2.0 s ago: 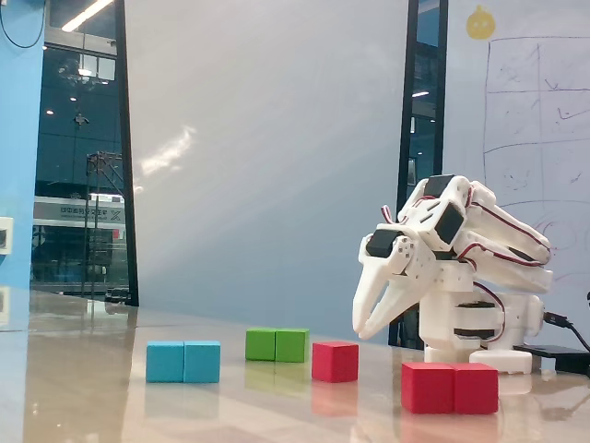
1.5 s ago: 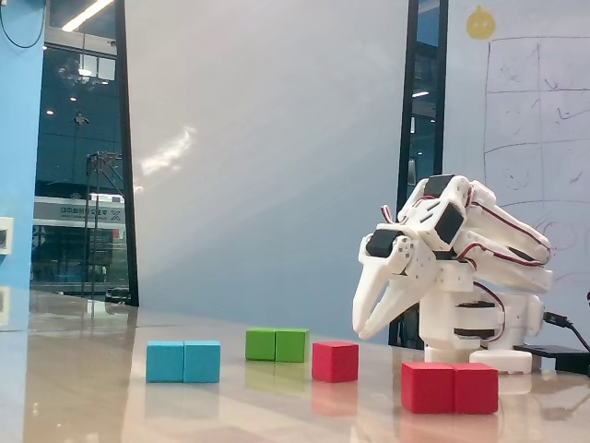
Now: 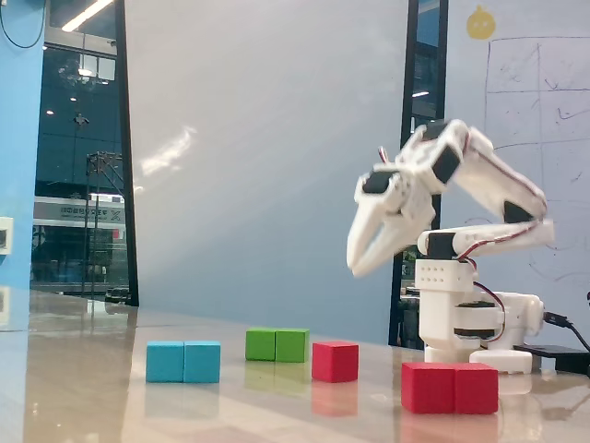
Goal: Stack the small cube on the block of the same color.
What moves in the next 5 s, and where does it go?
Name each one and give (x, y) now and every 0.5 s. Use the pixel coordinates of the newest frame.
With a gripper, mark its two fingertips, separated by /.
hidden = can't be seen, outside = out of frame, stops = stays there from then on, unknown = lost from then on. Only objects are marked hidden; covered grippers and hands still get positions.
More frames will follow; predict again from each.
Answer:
gripper: (354, 272)/(354, 272) (327, 259)/(327, 259) (343, 295)/(343, 295) (358, 316)/(358, 316) (358, 320)/(344, 321) (361, 326)/(321, 329) (358, 341)/(317, 348) (361, 353)/(321, 363) (358, 361)/(317, 372) (354, 363)/(331, 369) (354, 363)/(331, 368)

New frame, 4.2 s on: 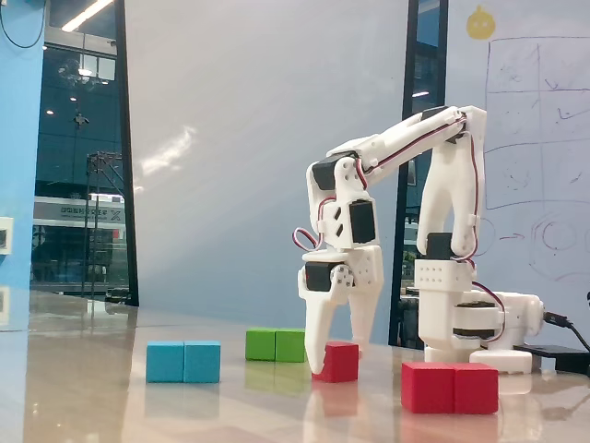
small red cube: (335, 361) (337, 360) (325, 327) (337, 264) (390, 255) (410, 284) (429, 314) (441, 333) (441, 339) (441, 344) (442, 345)
gripper: (358, 361)/(320, 372) (354, 363)/(331, 369) (347, 344)/(324, 349) (342, 263)/(322, 259) (429, 258)/(425, 251) (449, 291)/(449, 289) (449, 322)/(449, 325) (449, 344)/(448, 351) (449, 347)/(449, 354) (449, 342)/(448, 360) (359, 334)/(320, 349)

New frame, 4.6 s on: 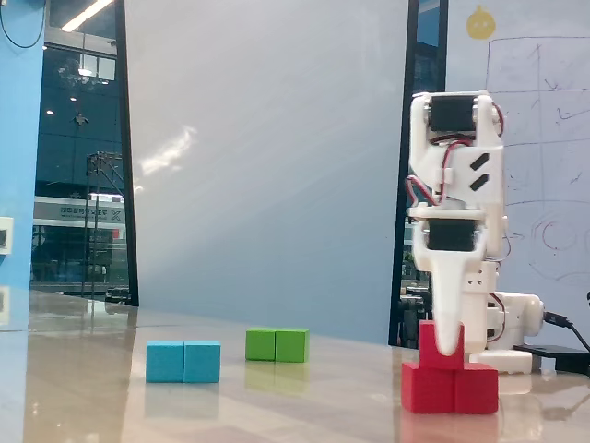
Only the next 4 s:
gripper: (445, 342)/(441, 360) (336, 332)/(287, 344) (285, 278)/(224, 257) (337, 311)/(285, 288) (337, 336)/(290, 296) (353, 333)/(305, 289) (361, 333)/(314, 289) (359, 336)/(339, 318) (360, 334)/(360, 334)

